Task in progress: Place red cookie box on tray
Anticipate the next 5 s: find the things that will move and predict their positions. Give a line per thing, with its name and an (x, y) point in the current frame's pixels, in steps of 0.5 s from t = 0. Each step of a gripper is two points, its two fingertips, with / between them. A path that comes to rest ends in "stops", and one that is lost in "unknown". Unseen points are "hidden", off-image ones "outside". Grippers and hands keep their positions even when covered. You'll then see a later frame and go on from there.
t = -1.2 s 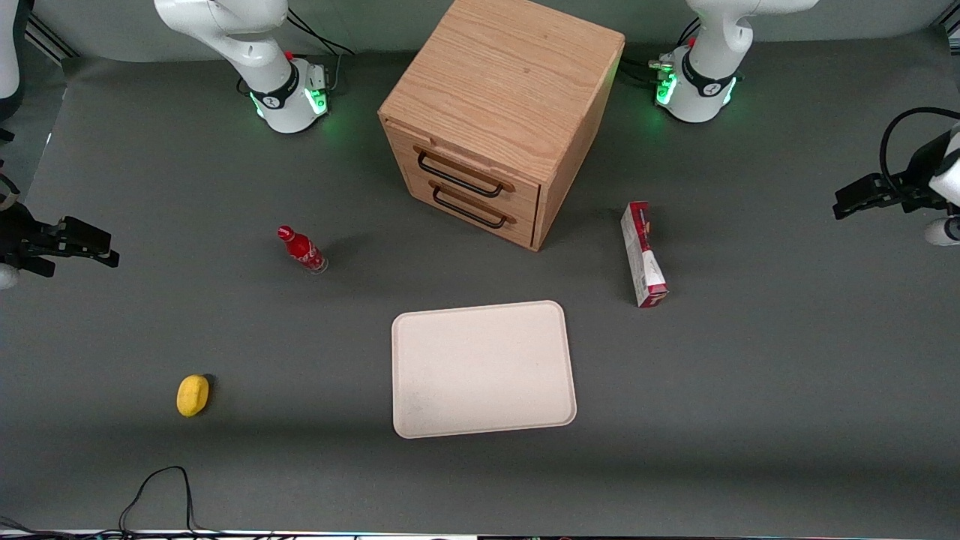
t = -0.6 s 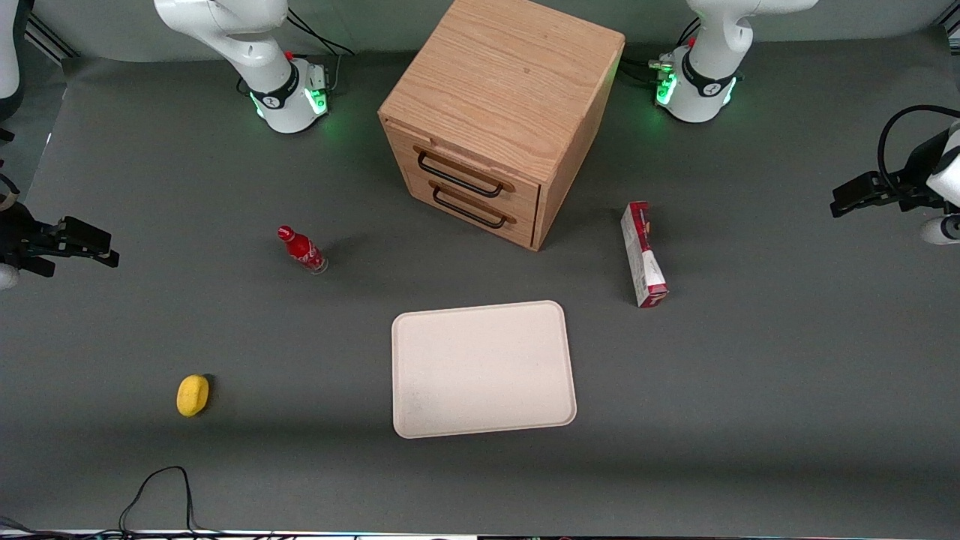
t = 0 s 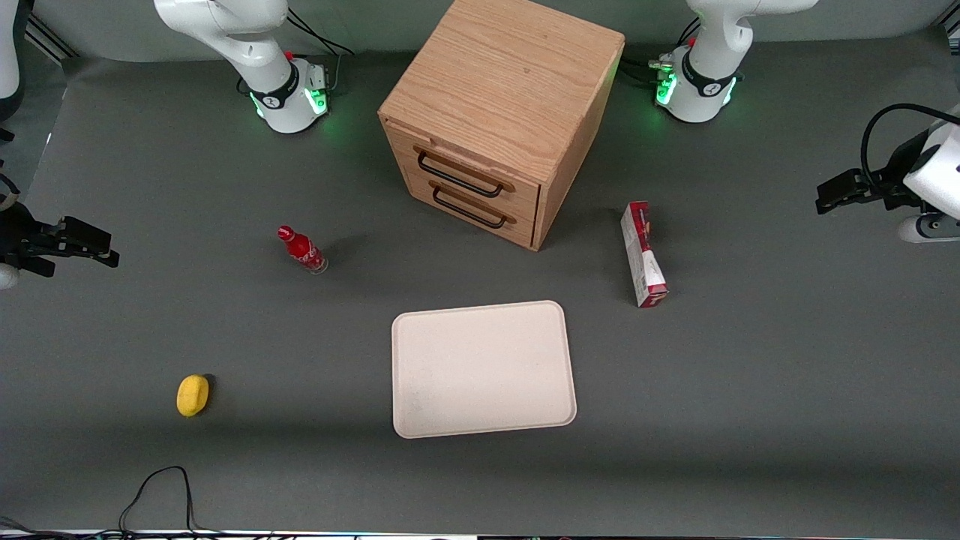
red cookie box: (643, 255) (643, 255) (643, 255) (643, 255) (643, 255) (643, 255) (643, 255) (664, 245) (684, 234) (715, 214) (744, 184)
gripper: (820, 207)/(882, 204) (727, 185)/(788, 175) (691, 173)/(752, 162) (650, 214)/(701, 205) (632, 243)/(675, 236) (621, 255)/(660, 251) (623, 256)/(659, 253) (637, 256)/(645, 255) (662, 248)/(664, 247) (720, 209)/(723, 208) (740, 187)/(743, 187)

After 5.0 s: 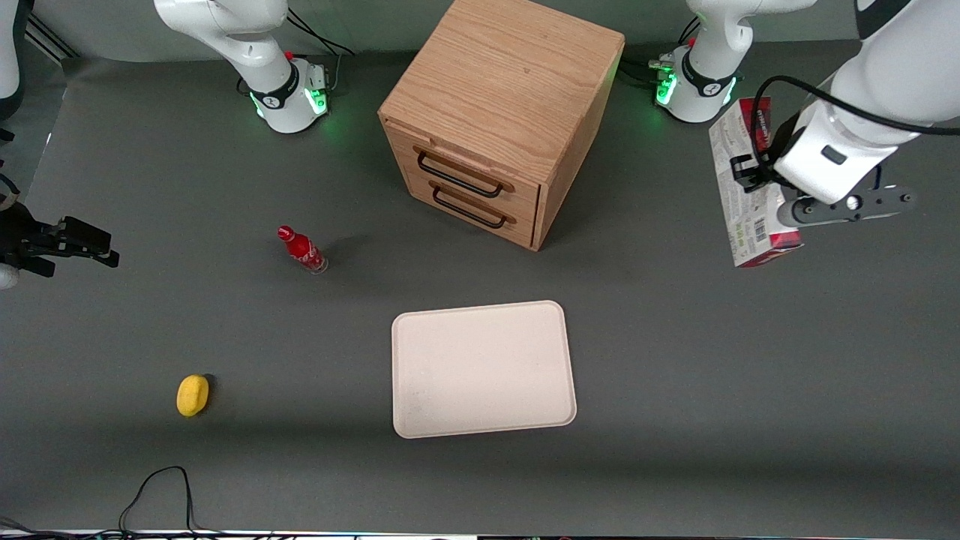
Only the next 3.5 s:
red cookie box: (754, 183) (611, 245) (551, 316) (545, 345) (545, 355) stops
gripper: (745, 187)/(749, 186) (591, 240)/(594, 240) (539, 322)/(541, 322) (546, 353)/(548, 353) (543, 357)/(546, 357) (537, 351)/(574, 344) (586, 282)/(639, 272) (740, 212)/(801, 206)

